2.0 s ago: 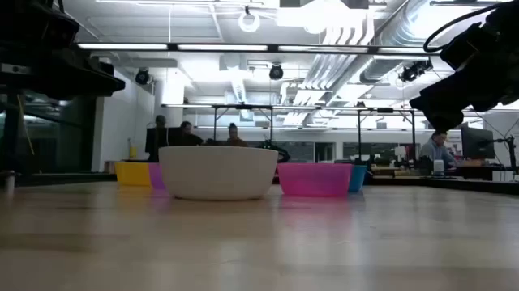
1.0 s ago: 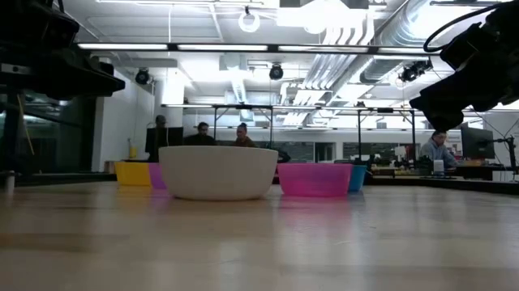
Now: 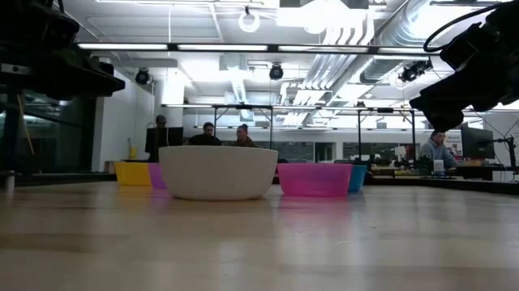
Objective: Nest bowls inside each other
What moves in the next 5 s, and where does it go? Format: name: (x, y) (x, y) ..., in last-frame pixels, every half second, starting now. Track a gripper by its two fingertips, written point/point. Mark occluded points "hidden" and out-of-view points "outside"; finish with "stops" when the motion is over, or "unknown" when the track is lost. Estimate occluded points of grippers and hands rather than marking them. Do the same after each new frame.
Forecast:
robot's left gripper: (124, 78)/(118, 77) (126, 66)/(121, 64) (131, 66)/(127, 64) (150, 69)/(148, 67) (176, 77)/(177, 77) (162, 106)/(163, 107) (144, 106)/(143, 106) (135, 120)/(133, 121) (140, 118)/(140, 119) (150, 128)/(149, 129) (140, 139)/(140, 139)

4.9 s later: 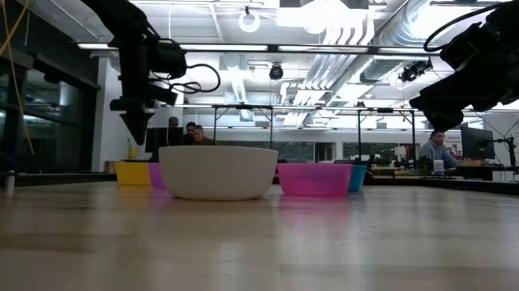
robot's left gripper: (141, 137)/(141, 137) (140, 139)/(139, 139) (138, 147)/(138, 147) (143, 147)/(143, 147) (139, 147)/(138, 147) (136, 144)/(133, 144) (132, 153)/(127, 154) (133, 153)/(126, 155) (132, 159)/(126, 161) (135, 158)/(130, 161) (135, 158)/(131, 160)

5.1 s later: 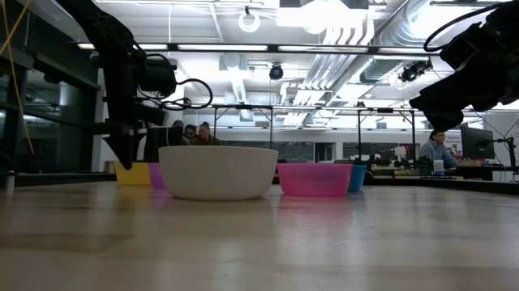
yellow bowl: (139, 174) (139, 174) (134, 173) (134, 173) (135, 161) (146, 140) (163, 131) (174, 121) (195, 114) (205, 123) (215, 138)
robot's left gripper: (134, 158)/(131, 160) (133, 159)/(132, 160) (133, 160)/(133, 160) (133, 159)/(133, 159) (133, 144)/(133, 144) (141, 123)/(141, 123) (154, 112)/(154, 112) (155, 96)/(155, 96) (168, 86)/(168, 86) (180, 99)/(180, 99) (189, 110)/(189, 110)

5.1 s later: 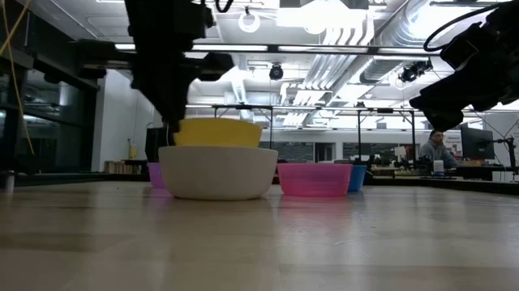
yellow bowl: (217, 141) (225, 157) hidden hidden hidden hidden hidden hidden hidden hidden hidden
robot's left gripper: (187, 114)/(187, 114) (195, 128)/(195, 128) (192, 137)/(192, 137) (196, 143)/(191, 144) (202, 143)/(190, 145) (200, 137)/(185, 141) (192, 113)/(177, 117) (189, 123)/(182, 125) (180, 135)/(178, 138) (170, 146)/(163, 148) (170, 147)/(165, 149)

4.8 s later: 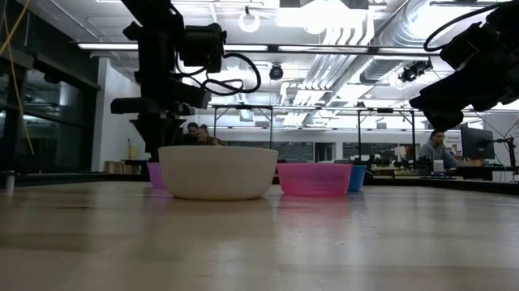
purple bowl: (176, 175) (176, 175) (176, 175) (175, 175) (171, 175) (171, 175) (171, 175) (172, 172) (174, 165) (177, 150) (184, 131)
robot's left gripper: (171, 147)/(165, 148) (171, 150)/(166, 151) (172, 158)/(166, 160) (169, 153)/(164, 155) (167, 154)/(166, 154) (166, 154)/(166, 155) (166, 154)/(166, 154) (166, 154)/(166, 154) (165, 146)/(165, 146) (167, 131)/(167, 131) (174, 103)/(174, 103)

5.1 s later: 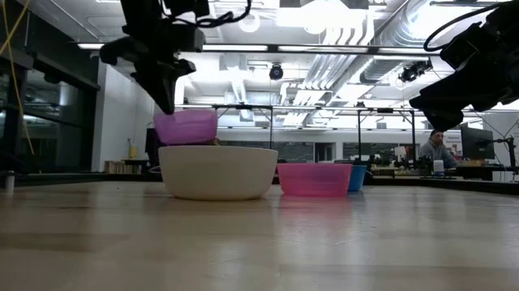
purple bowl: (186, 127) (189, 124) (211, 120) (222, 124) (225, 139) (225, 143) (223, 149) hidden hidden hidden hidden
robot's left gripper: (173, 101)/(173, 101) (171, 94)/(171, 94) (190, 87)/(190, 87) (201, 90)/(201, 90) (202, 103)/(202, 103) (203, 104)/(202, 104) (204, 104)/(201, 104) (202, 111)/(200, 111) (216, 110)/(214, 110) (209, 96)/(207, 95) (186, 89)/(185, 89)

